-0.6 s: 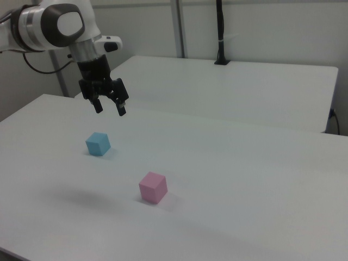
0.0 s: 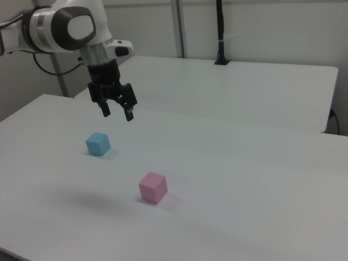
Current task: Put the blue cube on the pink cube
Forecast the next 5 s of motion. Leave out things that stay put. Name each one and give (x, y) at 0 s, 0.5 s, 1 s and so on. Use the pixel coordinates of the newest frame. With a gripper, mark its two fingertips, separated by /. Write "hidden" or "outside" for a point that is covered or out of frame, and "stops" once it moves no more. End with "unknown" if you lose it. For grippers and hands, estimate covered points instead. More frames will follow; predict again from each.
blue cube: (98, 144) (98, 144) (98, 144) (99, 138) (101, 124) (116, 130) (148, 161) (152, 166) (157, 171) (154, 172) (153, 173)
gripper: (131, 120)/(109, 116) (113, 121)/(91, 115) (101, 134)/(82, 129) (103, 138)/(86, 134) (103, 133)/(92, 131) (125, 120)/(111, 118) (157, 162)/(142, 160) (165, 176)/(150, 173) (166, 172)/(152, 168) (163, 172)/(147, 168) (161, 166)/(139, 159)

